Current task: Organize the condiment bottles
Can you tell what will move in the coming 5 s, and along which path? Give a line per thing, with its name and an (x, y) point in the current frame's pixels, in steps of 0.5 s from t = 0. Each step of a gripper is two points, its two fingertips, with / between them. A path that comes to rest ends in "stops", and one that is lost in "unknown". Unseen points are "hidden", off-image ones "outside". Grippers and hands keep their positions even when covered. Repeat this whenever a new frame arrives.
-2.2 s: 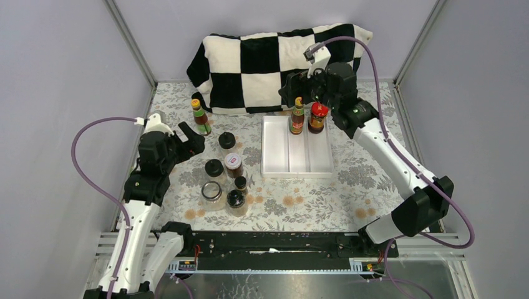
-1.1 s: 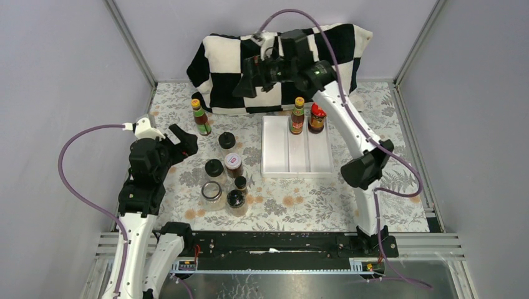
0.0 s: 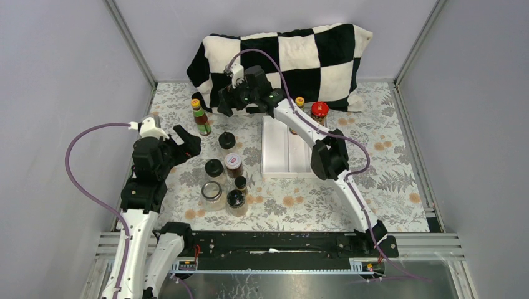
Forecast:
robot's right gripper: (217, 111)/(231, 99) (202, 109)/(216, 97) (197, 109)/(210, 97) (191, 114)/(204, 102) (184, 116)/(197, 103) (187, 116)/(200, 106) (186, 110)/(199, 100) (189, 110)/(197, 104) (190, 110)/(197, 104) (192, 110)/(198, 104) (198, 108)/(205, 102)

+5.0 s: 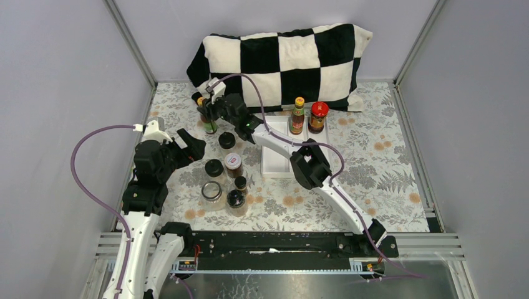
green-labeled sauce bottle with yellow cap: (207, 116) (218, 115) (226, 113) (231, 111) (238, 110) (246, 106) (263, 107) (285, 114) (294, 122) (296, 125) (297, 130)
robot's right gripper: (198, 108)/(205, 102) (211, 105)/(218, 99) (218, 104)/(225, 99) (223, 99)/(230, 94) (230, 99)/(237, 94) (237, 95)/(245, 89) (257, 96)/(265, 90) (282, 98)/(292, 94) (294, 113)/(303, 110) (300, 114)/(309, 111) (296, 118)/(304, 115)

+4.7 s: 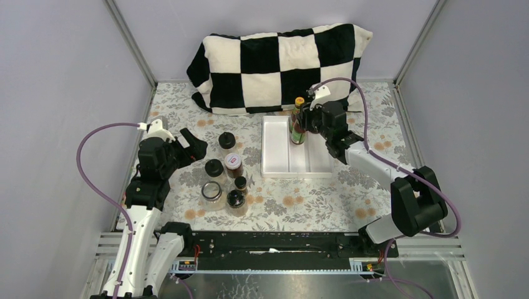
robot's left gripper: (186, 150)/(207, 142) (186, 150)/(207, 142) (186, 150)/(207, 142) (186, 150)/(207, 142) (186, 150)/(206, 142) (186, 150)/(207, 143) (193, 145)/(215, 139) (207, 129)/(232, 125) (207, 138)/(231, 134) (213, 142)/(236, 139) (217, 144)/(240, 141)
robot's right gripper: (297, 114)/(306, 111) (295, 120)/(304, 117) (294, 118)/(303, 115) (296, 119)/(308, 115) (297, 118)/(314, 113) (306, 126)/(329, 119) (311, 138)/(333, 135) (307, 145)/(328, 142) (308, 154)/(327, 151) (306, 160)/(325, 158) (306, 163)/(325, 160)

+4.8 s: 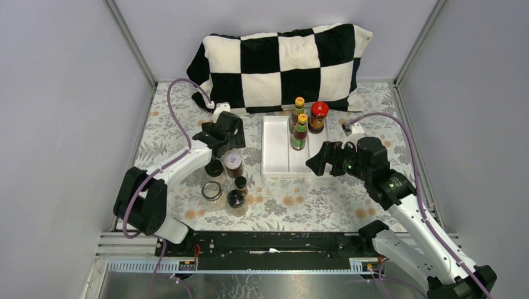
clear shaker jar with black lid: (228, 144) (228, 144) (230, 142) (234, 134) (249, 116) (265, 115) (277, 115) (276, 117) stops
robot's left gripper: (216, 143)/(238, 140) (220, 144)/(238, 142) (220, 145)/(237, 143) (222, 127)/(239, 125) (238, 108)/(256, 108) (259, 106)/(276, 108) (270, 104)/(286, 107) (271, 109)/(286, 112) (266, 110)/(281, 112) stops
robot's right gripper: (306, 161)/(325, 159) (306, 164)/(325, 162) (305, 165)/(323, 163) (304, 165)/(323, 163) (306, 164)/(325, 162) (314, 160)/(333, 158) (317, 163)/(337, 161) (318, 165)/(338, 163) stops

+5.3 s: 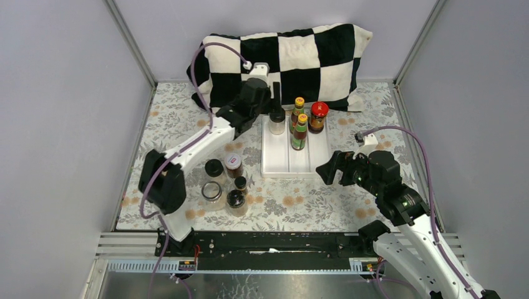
clear shaker jar with black lid: (216, 171) (216, 171) (216, 171) (216, 171) (216, 171) (216, 171) (216, 171) (216, 171) (216, 171) (217, 169) (217, 153)
robot's left gripper: (256, 99)/(277, 99) (227, 126)/(251, 123) (211, 145)/(235, 137) (206, 163)/(228, 153) (202, 171)/(224, 161) (205, 172)/(225, 162) (202, 174)/(223, 164) (201, 177)/(221, 167) (199, 180)/(218, 170) (201, 177)/(216, 169) (204, 153)/(220, 147)
robot's right gripper: (316, 168)/(336, 165) (307, 164)/(325, 160) (297, 159)/(315, 155) (297, 166)/(314, 162) (296, 168)/(313, 165) (296, 170)/(312, 167) (296, 172)/(312, 169) stops

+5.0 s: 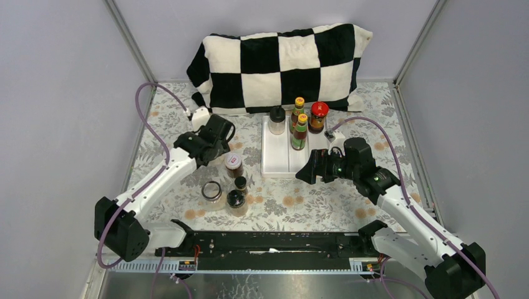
clear shaker jar with black lid: (217, 153) (232, 122) (256, 123) (271, 129) (277, 133) stops
robot's left gripper: (204, 153)/(221, 146) (219, 119)/(237, 115) (243, 117)/(261, 117) (259, 123)/(275, 125) (266, 127)/(282, 129) (267, 131)/(282, 133) (265, 128)/(280, 131) (266, 129)/(281, 131) (266, 129)/(284, 132) (257, 123)/(280, 126) (244, 137)/(267, 139)
robot's right gripper: (296, 175)/(311, 172) (297, 175)/(313, 171) (301, 172)/(317, 168) (305, 174)/(321, 168) (306, 175)/(323, 169) (306, 177)/(323, 171) stops

